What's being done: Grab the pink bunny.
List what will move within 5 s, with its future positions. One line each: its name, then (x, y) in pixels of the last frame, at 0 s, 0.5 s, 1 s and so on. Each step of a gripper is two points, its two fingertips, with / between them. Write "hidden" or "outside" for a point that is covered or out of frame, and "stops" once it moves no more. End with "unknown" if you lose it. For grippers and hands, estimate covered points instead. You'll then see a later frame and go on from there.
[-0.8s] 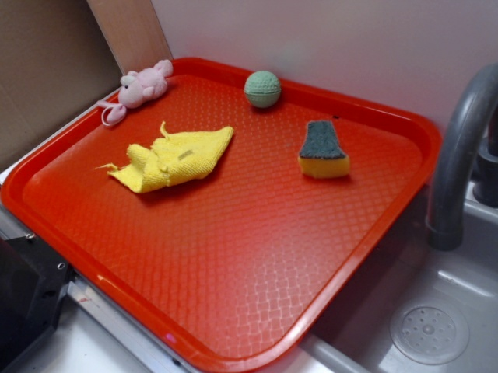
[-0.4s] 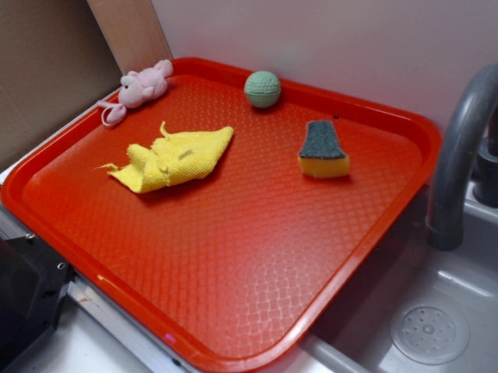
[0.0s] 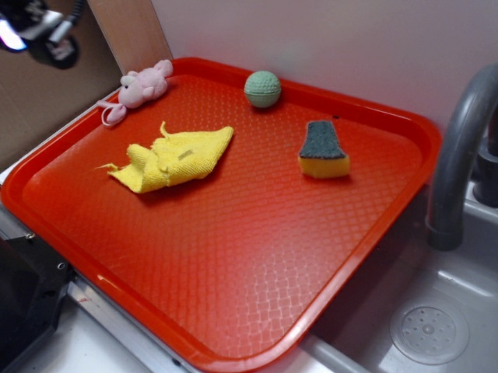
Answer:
pink plush bunny: (141, 88) (141, 88) (141, 88) (141, 88) (143, 86) (146, 83) (148, 81) (151, 80) stops
black robot gripper: (13, 51)/(65, 67) (60, 75)/(109, 89) (76, 89)/(125, 99) (79, 93)/(128, 102) (90, 92)/(138, 103) (103, 91)/(150, 104) (115, 90)/(162, 105) (115, 85)/(161, 101) (104, 78)/(151, 92) (101, 77)/(147, 91) (110, 88)/(156, 103)

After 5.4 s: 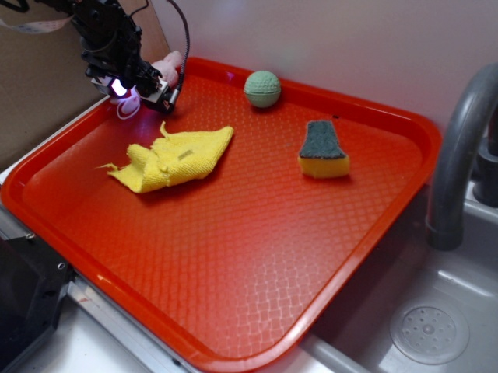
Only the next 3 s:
pink plush bunny: (153, 80) (156, 79) (165, 72) (168, 70) (168, 70) (152, 81) (130, 68)
black robot gripper: (117, 97)/(164, 113) (126, 97)/(164, 111) (137, 97)/(161, 107) (141, 97)/(160, 105) (141, 97)/(160, 105) (113, 94)/(134, 101) (83, 69)/(105, 77)

